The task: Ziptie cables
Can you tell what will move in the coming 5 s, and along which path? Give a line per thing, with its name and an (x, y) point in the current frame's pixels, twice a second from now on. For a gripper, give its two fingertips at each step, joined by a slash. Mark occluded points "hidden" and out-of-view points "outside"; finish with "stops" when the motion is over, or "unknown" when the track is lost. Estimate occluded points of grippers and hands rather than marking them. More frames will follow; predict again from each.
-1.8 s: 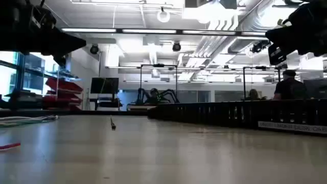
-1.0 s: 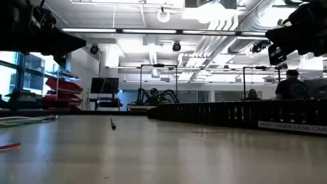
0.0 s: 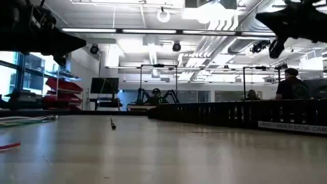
black slotted cable tray: (238, 116) (238, 116) (238, 116) (238, 116) (236, 114) (210, 107) (192, 108) (182, 109) (180, 109) (182, 112) (182, 112)
right gripper: (255, 16)/(256, 14) (221, 23)/(221, 36) (216, 64)/(221, 68) (211, 104)/(221, 100) (212, 112)/(218, 110) (200, 106)/(204, 105) (190, 108)/(194, 107) (177, 105)/(184, 105) (158, 89)/(167, 90) (121, 92)/(132, 95) (106, 114)/(119, 116)

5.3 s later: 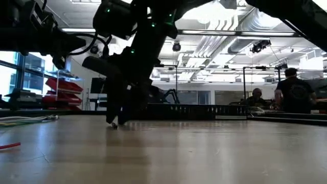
black zip tie: (113, 124) (119, 121) (202, 137) (222, 141) (222, 141) (224, 145) (226, 147) (214, 143) (194, 136) (212, 129) (217, 136)
right gripper: (109, 123)/(121, 124) (152, 119)/(158, 119) (257, 130)/(263, 129) (286, 123)/(294, 122) (294, 125)/(303, 124) (270, 150)/(275, 149) (242, 103)/(247, 102) (249, 93)/(250, 92) (267, 127)/(263, 125) (287, 132)/(282, 128) (301, 148)/(288, 135)

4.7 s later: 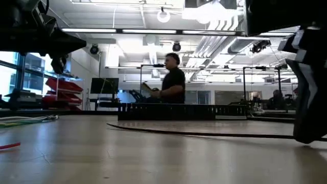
bundle of multicoloured cables: (20, 124) (20, 124) (20, 124) (20, 124) (20, 124) (20, 124) (20, 124) (20, 124) (20, 124) (22, 122) (30, 116)
left gripper: (86, 44)/(85, 43) (86, 44)/(85, 43) (86, 44)/(85, 43) (86, 44)/(85, 43) (86, 44)/(85, 42) (85, 41)/(84, 39) (85, 48)/(84, 46) (66, 56)/(53, 82) (45, 106)/(55, 105) (53, 110)/(60, 109) (73, 102)/(77, 100)
right gripper: (305, 143)/(298, 139) (299, 151)/(282, 133) (286, 147)/(276, 137) (273, 135)/(268, 132) (247, 98)/(244, 96) (181, 82)/(178, 79) (150, 75)/(148, 72) (149, 75)/(146, 70) (147, 73)/(145, 68) (151, 75)/(148, 71) (152, 72)/(149, 68)

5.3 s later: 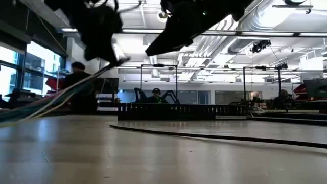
black zip tie: (219, 137) (219, 137) (219, 137) (219, 137) (220, 138) (222, 139) (225, 142) (227, 144) (228, 140) (230, 139) (232, 139)
bundle of multicoloured cables: (52, 101) (61, 107) (62, 106) (89, 118) (123, 131) (129, 132) (133, 123) (138, 119) (145, 135) (147, 134) (148, 134)
left gripper: (113, 65)/(116, 63) (133, 58)/(136, 55) (137, 52)/(140, 50) (138, 35)/(142, 25) (135, 42)/(138, 31) (134, 82)/(138, 77) (135, 104)/(139, 102) (137, 101)/(142, 100) (134, 97)/(139, 96) (130, 102)/(135, 100) (134, 121)/(139, 119)
right gripper: (149, 56)/(146, 51) (148, 55)/(143, 45) (145, 49)/(143, 45) (187, 50)/(184, 49) (235, 68)/(229, 65) (245, 78)/(240, 75) (244, 53)/(239, 50) (246, 32)/(241, 29) (269, 85)/(263, 84) (270, 92)/(261, 95) (249, 67)/(237, 74)

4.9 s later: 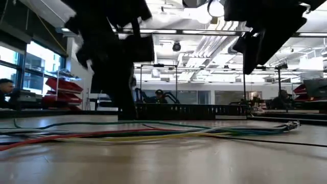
left gripper: (130, 122)/(135, 120) (150, 118)/(153, 117) (139, 60)/(142, 58) (137, 58)/(139, 56) stops
right gripper: (261, 64)/(247, 74) (200, 79)/(196, 77) (165, 106)/(157, 104) (158, 123)/(152, 120) (148, 123)/(142, 119) (137, 122)/(132, 119) (141, 122)/(135, 119) (153, 123)/(146, 119) (158, 125)/(150, 122) (153, 126)/(146, 122) (141, 123)/(136, 120)

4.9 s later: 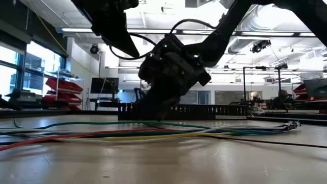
black zip tie: (229, 139) (229, 139) (229, 138) (229, 138) (220, 136) (212, 135) (212, 135) (211, 135) (215, 135) stops
left gripper: (136, 58)/(138, 56) (136, 58)/(138, 56) (136, 58)/(138, 56) (136, 58)/(138, 56) (140, 62)/(142, 59) (144, 66)/(146, 63) (169, 81)/(172, 76) (167, 83)/(171, 78) (162, 77)/(167, 72) (152, 63)/(155, 58) (146, 58)/(149, 54)
right gripper: (142, 123)/(136, 120) (138, 125)/(133, 122) (137, 127)/(133, 124) (137, 127)/(133, 124) (158, 122)/(154, 119) (180, 117)/(176, 114) (181, 116)/(178, 113) (197, 106)/(194, 104) (205, 99)/(203, 93) (222, 63)/(210, 60) (282, 92)/(221, 77)

